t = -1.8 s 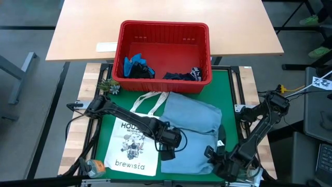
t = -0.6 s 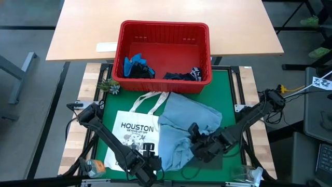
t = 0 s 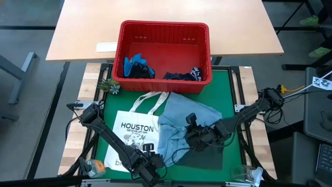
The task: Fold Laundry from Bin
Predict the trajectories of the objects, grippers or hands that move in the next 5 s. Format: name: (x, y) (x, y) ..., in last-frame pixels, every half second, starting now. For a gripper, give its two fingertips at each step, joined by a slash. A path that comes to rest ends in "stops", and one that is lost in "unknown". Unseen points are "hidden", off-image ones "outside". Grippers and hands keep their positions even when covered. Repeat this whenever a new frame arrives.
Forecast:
light blue jeans: (185, 126) (185, 126) (185, 126) (185, 126) (185, 126) (185, 126) (186, 127) (190, 123) (193, 117) (192, 112) (192, 109)
dark green buttoned shirt: (195, 149) (195, 149) (195, 149) (195, 149) (195, 149) (195, 149) (195, 149) (195, 147) (200, 145) stops
robot's left gripper: (156, 160)/(156, 168) (155, 161)/(156, 168) (157, 161)/(158, 168) (159, 161)/(160, 172) (158, 157)/(160, 168) (161, 159)/(161, 164) (157, 161)/(157, 161) (162, 139)/(162, 140) (169, 115)/(169, 116) (171, 99)/(171, 100) (173, 95)/(173, 95)
robot's right gripper: (184, 129)/(184, 128) (184, 130)/(184, 129) (184, 130)/(184, 129) (184, 130)/(184, 130) (185, 130)/(185, 130) (185, 130)/(185, 129) (192, 135)/(192, 134) (203, 131)/(203, 130) (212, 116)/(213, 116) (214, 105)/(215, 104) (216, 100)/(217, 99)

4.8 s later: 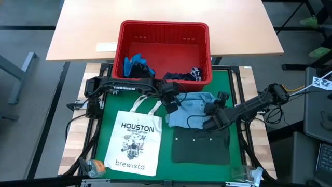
light blue jeans: (191, 110) (192, 109) (193, 107) (194, 107) (194, 108) (195, 109) (195, 110) (196, 113) (195, 118) (194, 122) (193, 121)
dark green buttoned shirt: (201, 144) (201, 144) (201, 144) (201, 144) (201, 144) (202, 145) (202, 145) (203, 149) (203, 155) (203, 159) (203, 159)
robot's left gripper: (172, 97)/(173, 97) (174, 93)/(174, 93) (172, 85)/(174, 88) (174, 92)/(176, 97) (177, 111)/(178, 116) (180, 116)/(180, 121) (178, 114)/(179, 118) (176, 125)/(177, 129) (175, 133)/(176, 137) (178, 117)/(179, 121) (171, 113)/(172, 118)
robot's right gripper: (216, 101)/(217, 101) (216, 99)/(217, 99) (217, 99)/(217, 99) (219, 99)/(220, 95) (221, 100)/(219, 96) (217, 101)/(215, 96) (207, 104)/(207, 99) (213, 114)/(212, 109) (210, 115)/(209, 111) (203, 109)/(202, 104) (213, 105)/(214, 101)

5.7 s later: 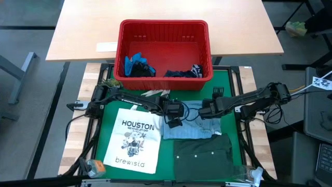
robot's left gripper: (174, 108)/(176, 113) (171, 103)/(173, 107) (168, 101)/(169, 104) (169, 96)/(171, 100) (171, 110)/(171, 114) (170, 129)/(171, 134) (166, 127)/(167, 132) (170, 125)/(171, 129) (156, 115)/(157, 120) (159, 120)/(161, 123) (161, 114)/(163, 118)
robot's right gripper: (216, 100)/(216, 95) (200, 103)/(200, 98) (206, 103)/(206, 98) (208, 98)/(208, 94) (202, 106)/(202, 100) (196, 125)/(194, 120) (202, 123)/(201, 118) (208, 118)/(206, 113) (220, 111)/(219, 106) (225, 118)/(225, 112) (224, 116)/(225, 111)

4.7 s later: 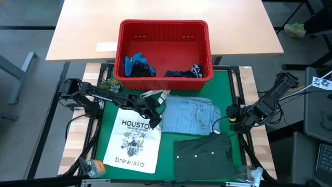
robot's left gripper: (160, 117)/(162, 120) (161, 114)/(163, 118) (161, 111)/(164, 115) (161, 111)/(165, 114) (163, 112)/(167, 114) (163, 112)/(167, 115) (170, 112)/(170, 112) (162, 111)/(162, 111) (161, 113)/(162, 113) stops
robot's right gripper: (224, 117)/(225, 111) (219, 121)/(220, 116) (218, 121)/(219, 116) (217, 123)/(220, 115) (218, 125)/(221, 117) (218, 124)/(221, 116) (218, 124)/(221, 117) (217, 126)/(222, 120) (215, 122)/(221, 119) (211, 117)/(217, 116) (208, 117)/(213, 115)

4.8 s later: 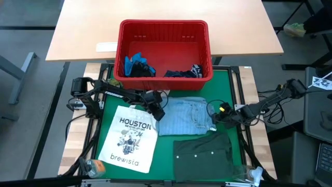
light blue jeans: (187, 116) (187, 116) (186, 116) (185, 115) (186, 117) (188, 122) (191, 128) (192, 136) (195, 144) (202, 157) (204, 162)
robot's left gripper: (161, 115)/(161, 115) (162, 115)/(162, 115) (162, 115)/(162, 115) (171, 114)/(171, 114) (176, 113)/(176, 113) (181, 117)/(181, 117) (182, 126)/(182, 126) (181, 132)/(181, 132) (179, 136)/(179, 136) (191, 157)/(191, 157) (185, 160)/(185, 160)
robot's right gripper: (208, 116)/(214, 115) (207, 118)/(212, 116) (206, 116)/(207, 116) (201, 114)/(201, 114) (199, 112)/(199, 112) (198, 114)/(198, 114) (198, 122)/(198, 122) (204, 134)/(204, 134) (208, 144)/(208, 144) (214, 158)/(214, 157) (219, 159)/(219, 158)

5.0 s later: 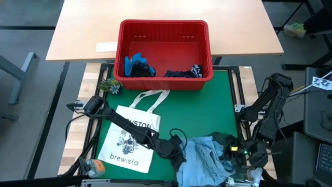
light blue jeans: (204, 162) (200, 157) (200, 157) (201, 157) (201, 157) (201, 157) (198, 150) (195, 141) stops
robot's left gripper: (185, 160)/(185, 160) (174, 154)/(175, 155) (174, 152)/(175, 156) (164, 153)/(165, 157) (173, 149)/(174, 153) (185, 146)/(185, 151) (178, 142)/(178, 147) (173, 130)/(173, 134) (176, 125)/(176, 130) (183, 128)/(183, 133) (177, 129)/(177, 134)
robot's right gripper: (219, 159)/(219, 158) (222, 153)/(222, 152) (226, 156)/(226, 153) (229, 158)/(229, 154) (232, 148)/(233, 143) (221, 149)/(220, 143) (220, 153)/(218, 148) (214, 139)/(213, 134) (217, 132)/(215, 127) (207, 125)/(206, 121) (208, 125)/(208, 121)

